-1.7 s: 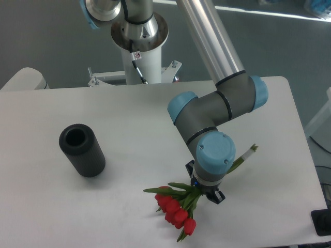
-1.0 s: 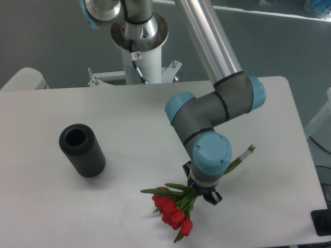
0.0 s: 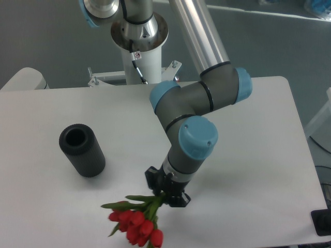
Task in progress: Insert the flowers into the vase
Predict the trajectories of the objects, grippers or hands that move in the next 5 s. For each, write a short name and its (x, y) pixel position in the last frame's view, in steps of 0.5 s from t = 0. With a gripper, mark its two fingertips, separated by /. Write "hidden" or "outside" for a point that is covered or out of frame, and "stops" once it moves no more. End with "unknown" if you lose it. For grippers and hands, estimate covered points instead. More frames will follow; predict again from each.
red tulip bouquet: (145, 215) (113, 197) (81, 178) (55, 155) (49, 115) (37, 102) (39, 103) (41, 105) (46, 108) (51, 113) (59, 118)
gripper: (160, 201)/(158, 200) (123, 205)/(121, 204) (81, 193)/(80, 191) (68, 158)/(66, 156) (57, 133)/(56, 130) (41, 122)/(40, 118) (44, 123)/(43, 120) (47, 125)/(45, 121) (52, 129)/(50, 123) (57, 132)/(54, 124) (64, 141)/(59, 129)

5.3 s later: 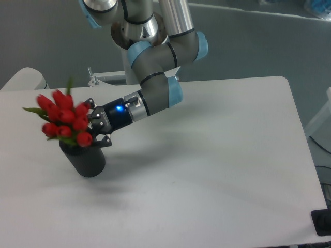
red tulip bouquet: (66, 121) (72, 119) (76, 120) (77, 118) (78, 115) stops
gripper: (69, 146)/(63, 128) (82, 150)/(70, 123) (92, 151)/(78, 123) (102, 150)/(86, 123) (109, 144)/(92, 118) (122, 145)/(104, 120) (160, 152)/(139, 129) (187, 165)/(163, 144) (206, 175)/(184, 154) (213, 189)/(193, 166) (214, 193)/(196, 169)

